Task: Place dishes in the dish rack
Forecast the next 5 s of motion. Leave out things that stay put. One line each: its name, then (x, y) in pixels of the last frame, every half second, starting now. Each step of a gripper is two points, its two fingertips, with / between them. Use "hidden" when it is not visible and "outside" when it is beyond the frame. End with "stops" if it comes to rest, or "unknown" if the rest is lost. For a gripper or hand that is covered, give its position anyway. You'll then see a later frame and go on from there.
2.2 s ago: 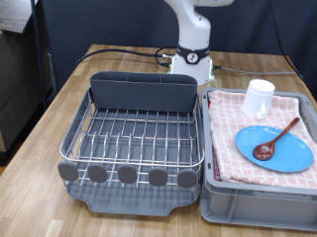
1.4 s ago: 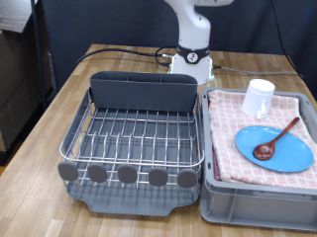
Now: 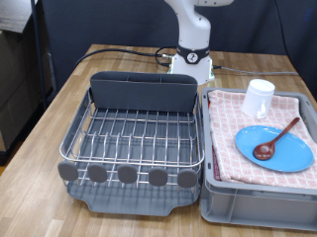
gripper: outside (287, 11)/outside (291, 22)/outside (299, 40)/outside (295, 66)/outside (288, 86)/outside (286, 91)/outside (283, 105)/outside (279, 118)/(314, 130) (275, 126)/(308, 139) (272, 130)/(304, 143)

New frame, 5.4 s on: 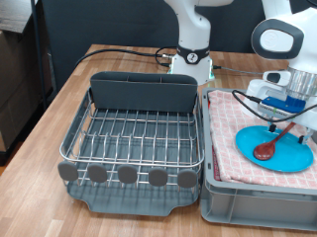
brown wooden spoon: (274, 141) (275, 142) (276, 142) (278, 138) (273, 122) (268, 106) (255, 91) (238, 76) (219, 63) (197, 51) (191, 51)
gripper: (270, 131)/(300, 143) (278, 135)/(287, 139) (281, 136)/(285, 137) (283, 132)/(287, 134) (286, 115)/(290, 117) (285, 97)/(289, 99) (259, 86)/(262, 88) (245, 74)/(247, 75) (227, 64)/(228, 65) (205, 53)/(205, 54) (197, 51)/(198, 53)

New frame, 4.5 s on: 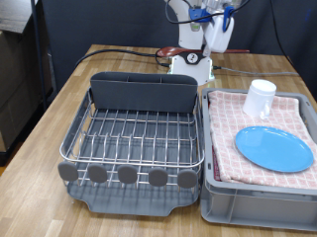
brown wooden spoon: (197, 51) (191, 51) (182, 55) (182, 56) (179, 59) (170, 62) (163, 70) (158, 80) (155, 86) stops
gripper: (205, 53)/(205, 54) (197, 51)/(198, 53) (187, 55)/(187, 56) (186, 55)/(186, 57) (184, 57)/(184, 59) (174, 61)/(174, 62) (165, 66)/(165, 68) (162, 70)/(161, 76) (162, 69)/(160, 84) (168, 66)/(166, 81) (178, 55)/(179, 70)

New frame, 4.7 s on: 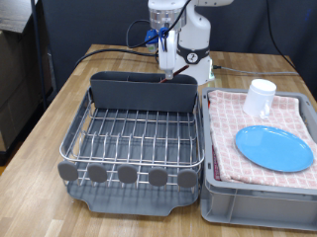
gripper: (171, 62)/(170, 77) (181, 53)/(185, 69) (189, 64)/(202, 77) (208, 72)/(233, 83) (218, 69)/(246, 80) (239, 66)/(270, 78) (241, 85)/(272, 94) (233, 104)/(263, 110) (232, 112)/(263, 116) (235, 119)/(267, 118) (235, 123)/(267, 123)

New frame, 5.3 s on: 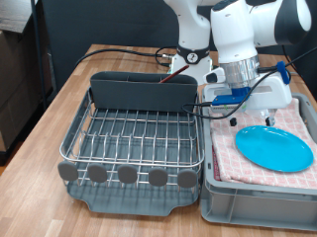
blue plate: (274, 149) (274, 149) (278, 150) (283, 152) (287, 154) (284, 154) (280, 149) (270, 132) (260, 116) (245, 103) (211, 87)
gripper: (236, 125)/(267, 125) (238, 130)/(269, 130) (242, 134)/(266, 134) (252, 135)/(256, 135) (252, 136)/(254, 136) (250, 136)/(252, 136) (247, 128)/(248, 128) (244, 110)/(245, 110) (240, 89)/(241, 89) (235, 80)/(236, 81) (203, 52)/(204, 52)

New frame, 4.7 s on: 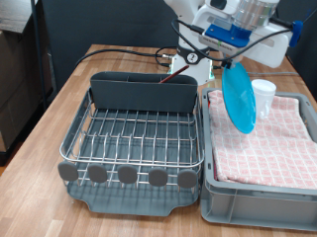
blue plate: (239, 97) (193, 80) (152, 66) (131, 65) (111, 63) (96, 73) (90, 86) (95, 101) (100, 113) (103, 120) (103, 123)
gripper: (225, 68)/(226, 69) (184, 45)/(185, 45) (141, 32)/(142, 32) (129, 28)/(130, 29) (102, 26)/(103, 27) (85, 31)/(86, 32) (80, 51)/(80, 52) (87, 69)/(88, 69) (91, 82)/(91, 83) (92, 91)/(92, 91) (89, 90)/(97, 94)

